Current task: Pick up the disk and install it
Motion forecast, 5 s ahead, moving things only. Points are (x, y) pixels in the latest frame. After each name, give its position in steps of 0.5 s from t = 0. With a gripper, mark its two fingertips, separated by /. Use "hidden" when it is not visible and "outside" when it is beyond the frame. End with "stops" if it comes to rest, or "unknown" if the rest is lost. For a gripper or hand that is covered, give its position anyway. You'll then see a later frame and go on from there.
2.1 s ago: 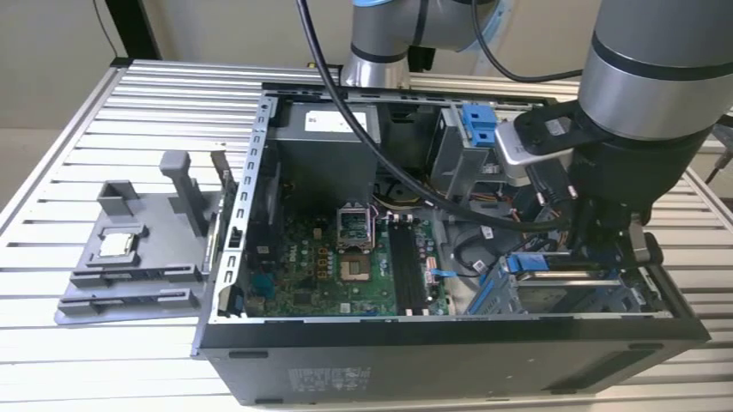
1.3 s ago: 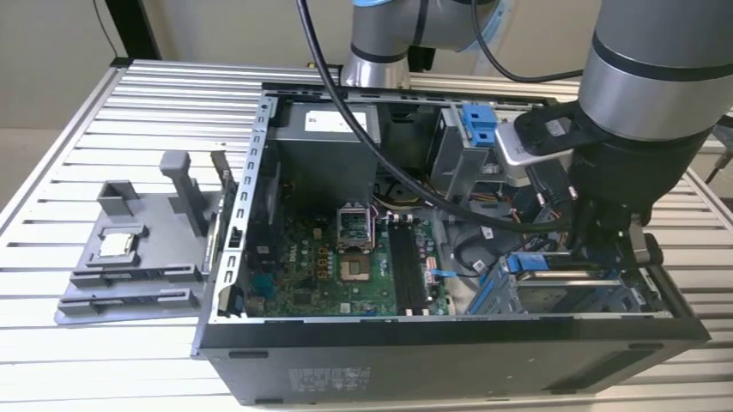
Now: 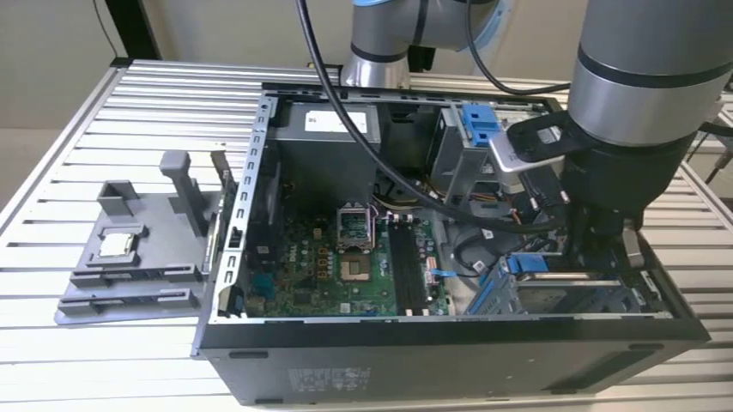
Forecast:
gripper: (583, 266)/(583, 266) (582, 267)/(582, 267) (566, 229)/(602, 298) (570, 223)/(608, 295) (579, 211)/(620, 284) (595, 252)/(595, 252) stops

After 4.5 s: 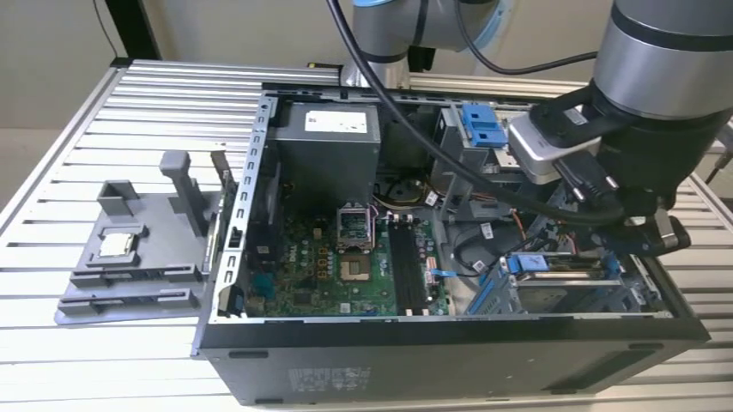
gripper: (595, 246)/(595, 246) (597, 247)/(597, 247) (601, 252)/(601, 252) (611, 252)/(611, 252) (617, 252)/(617, 252) (617, 253)/(617, 253) (618, 253)/(618, 253) (617, 253)/(617, 253) (619, 256)/(619, 256) (616, 257)/(616, 257) (613, 255)/(613, 255)

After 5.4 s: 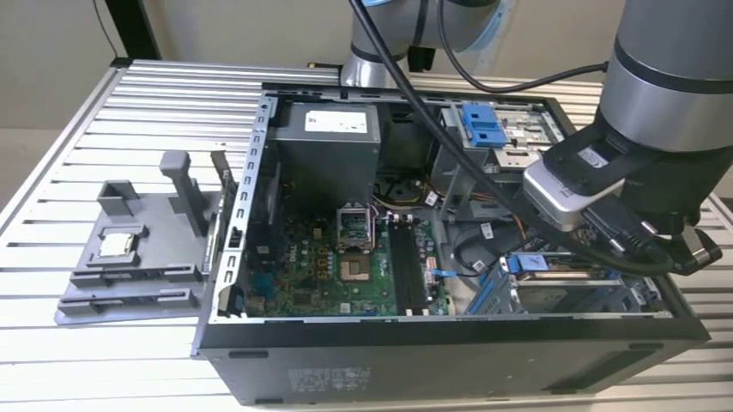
gripper: (613, 255)/(613, 255) (582, 217)/(654, 285) (581, 216)/(655, 283) (586, 216)/(664, 282) (591, 221)/(672, 287) (585, 218)/(669, 281) (579, 215)/(665, 273) (578, 211)/(667, 264) (584, 207)/(676, 257) (581, 208)/(672, 256) (579, 208)/(670, 255)

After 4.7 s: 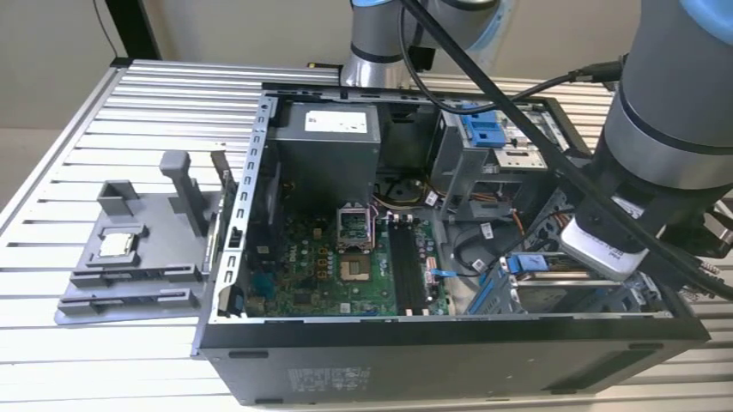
gripper: (579, 208)/(671, 255) (579, 208)/(670, 255) (619, 234)/(619, 234) (619, 235)/(619, 235) (616, 236)/(616, 236) (611, 236)/(611, 236) (609, 238)/(609, 238) (601, 241)/(601, 241) (588, 245)/(588, 245) stops

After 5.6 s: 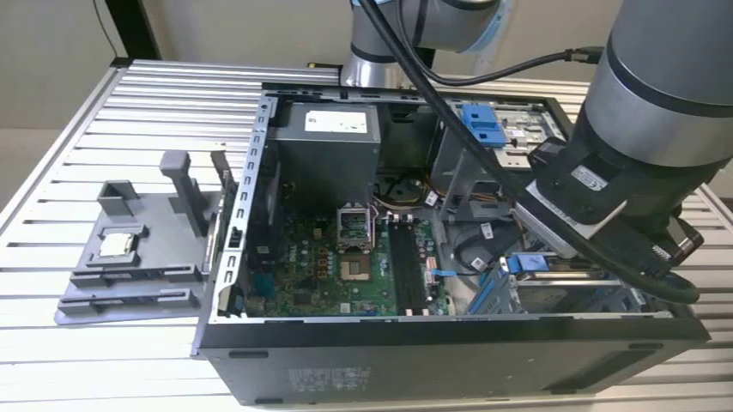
gripper: (584, 239)/(584, 239) (587, 241)/(587, 241) (588, 246)/(588, 246) (585, 254)/(585, 254) (584, 256)/(584, 256) (584, 257)/(584, 257) (586, 260)/(586, 260) (586, 262)/(586, 262) (583, 265)/(583, 265) (581, 266)/(581, 266) (577, 261)/(577, 261)

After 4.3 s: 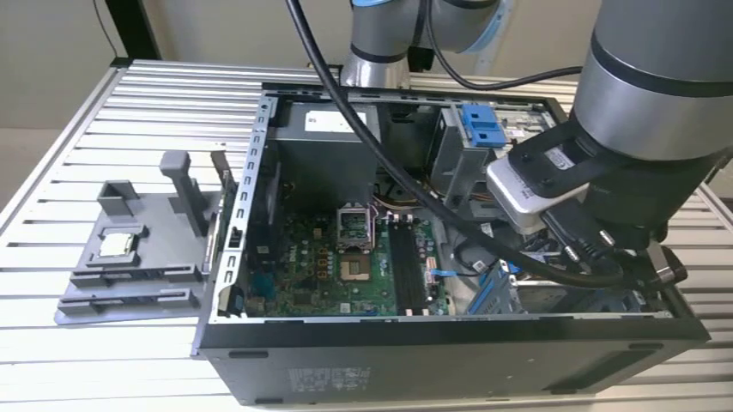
gripper: (581, 266)/(581, 266) (578, 263)/(578, 263) (577, 262)/(577, 262) (577, 262)/(577, 262) (575, 261)/(575, 261) stops

